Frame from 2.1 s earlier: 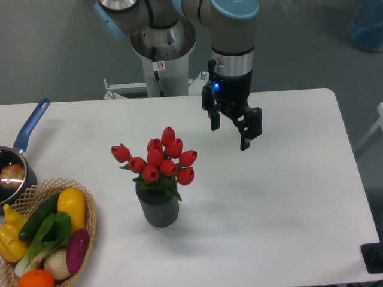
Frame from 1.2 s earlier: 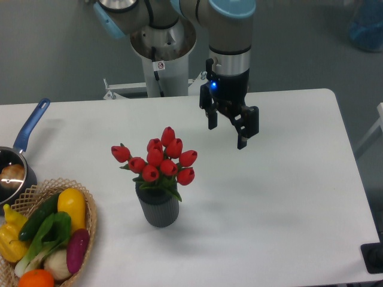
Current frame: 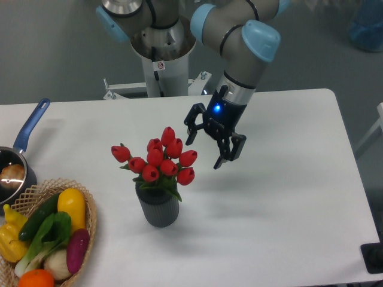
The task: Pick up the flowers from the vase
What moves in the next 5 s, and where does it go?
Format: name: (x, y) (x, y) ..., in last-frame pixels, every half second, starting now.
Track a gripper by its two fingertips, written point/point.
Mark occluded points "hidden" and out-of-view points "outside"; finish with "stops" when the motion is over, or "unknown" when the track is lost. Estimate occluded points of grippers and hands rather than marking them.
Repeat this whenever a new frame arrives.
gripper: (217, 164)/(191, 143) (204, 170)/(177, 147) (194, 174)/(168, 149) (187, 172)/(161, 147) (176, 173)/(152, 147) (171, 176)/(147, 149) (174, 179)/(151, 152) (175, 181)/(151, 154) (171, 186)/(148, 158) stops

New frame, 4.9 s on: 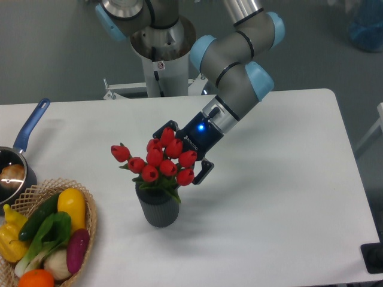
red tulip bouquet: (159, 167) (159, 167) (157, 168) (156, 168) (155, 167) (152, 166) (151, 165) (151, 163) (157, 156) (163, 149) (171, 138)
gripper: (172, 187)/(149, 160) (175, 188)/(151, 161) (166, 194)/(144, 166) (165, 195)/(143, 166) (166, 193)/(143, 164) (158, 189)/(143, 169) (155, 187)/(143, 172) (154, 186)/(142, 171) (162, 179)/(149, 164) (167, 171)/(152, 155) (171, 161)/(155, 145)

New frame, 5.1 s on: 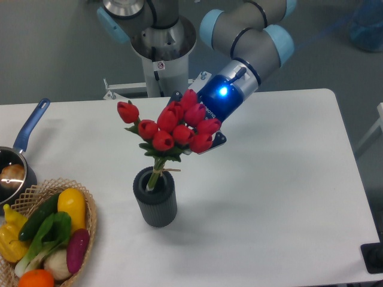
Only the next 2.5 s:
red tulip bouquet: (173, 135) (189, 128) (203, 117) (205, 114) (212, 112) (228, 111)
gripper: (172, 159)/(156, 143) (186, 154)/(169, 138) (203, 141)/(185, 126) (201, 139)/(183, 123) (207, 138)/(188, 122) (232, 137)/(211, 122)

